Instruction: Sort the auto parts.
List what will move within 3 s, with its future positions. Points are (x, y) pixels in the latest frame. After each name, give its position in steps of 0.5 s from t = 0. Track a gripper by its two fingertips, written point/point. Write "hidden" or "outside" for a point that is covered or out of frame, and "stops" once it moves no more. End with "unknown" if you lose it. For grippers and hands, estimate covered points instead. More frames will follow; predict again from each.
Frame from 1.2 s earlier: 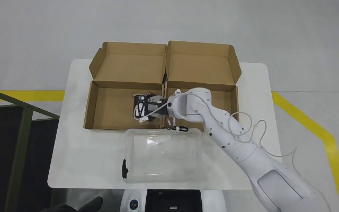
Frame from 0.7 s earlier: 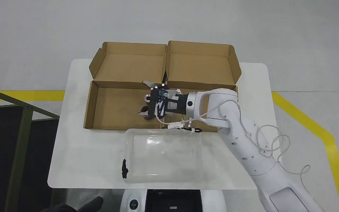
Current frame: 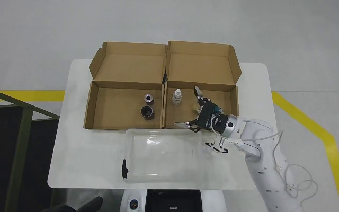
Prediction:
robot's right gripper: (174, 126)/(191, 89) (189, 127)/(212, 96) (222, 124)/(252, 102) (239, 125)/(273, 106) stops

